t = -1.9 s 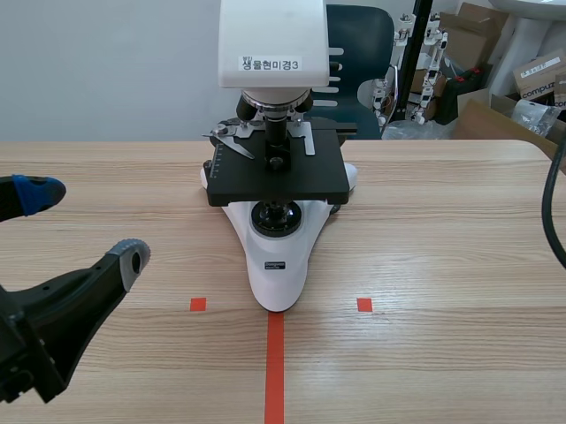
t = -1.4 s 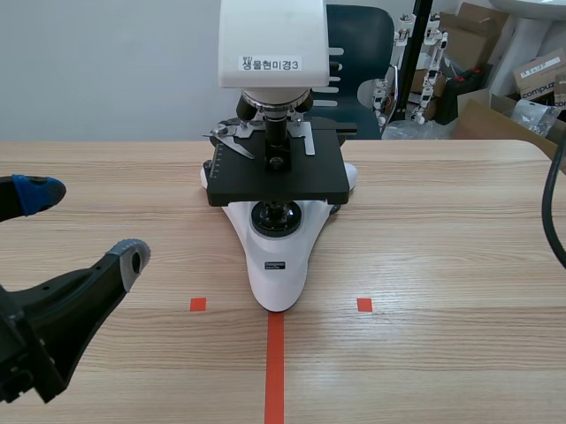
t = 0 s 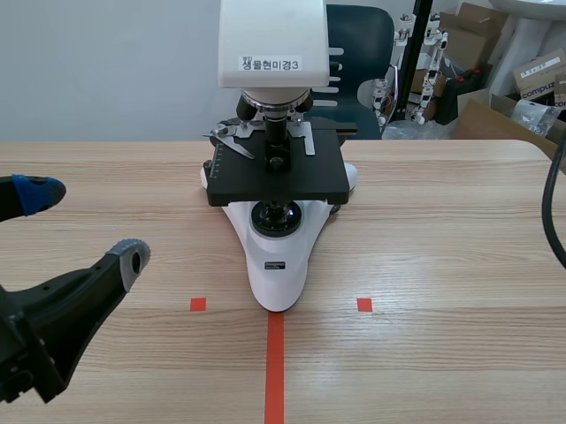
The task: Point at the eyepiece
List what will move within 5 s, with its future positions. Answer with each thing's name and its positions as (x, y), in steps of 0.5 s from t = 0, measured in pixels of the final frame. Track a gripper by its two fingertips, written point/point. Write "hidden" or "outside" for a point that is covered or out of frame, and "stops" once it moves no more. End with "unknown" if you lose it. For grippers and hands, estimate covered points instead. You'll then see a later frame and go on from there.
robot's right gripper: outside outside outside outside outside outside (471, 146)/(531, 104) (419, 146)/(501, 101) (391, 146)/(480, 96) (368, 165)/(464, 96) (371, 154)/(472, 92)

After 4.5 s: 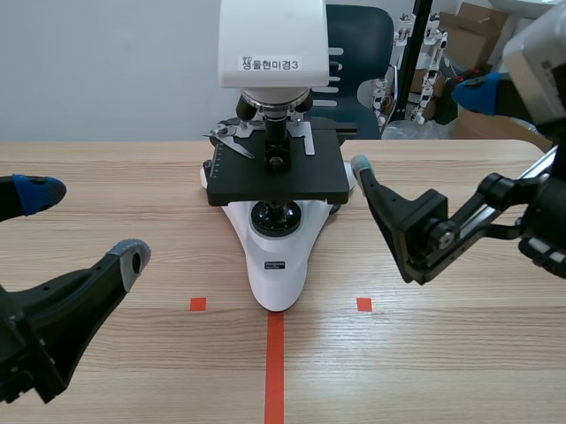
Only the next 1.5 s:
robot's right gripper: (368, 165)/(464, 96) (371, 154)/(472, 92) (372, 157)/(472, 96) (372, 159)/(472, 98)

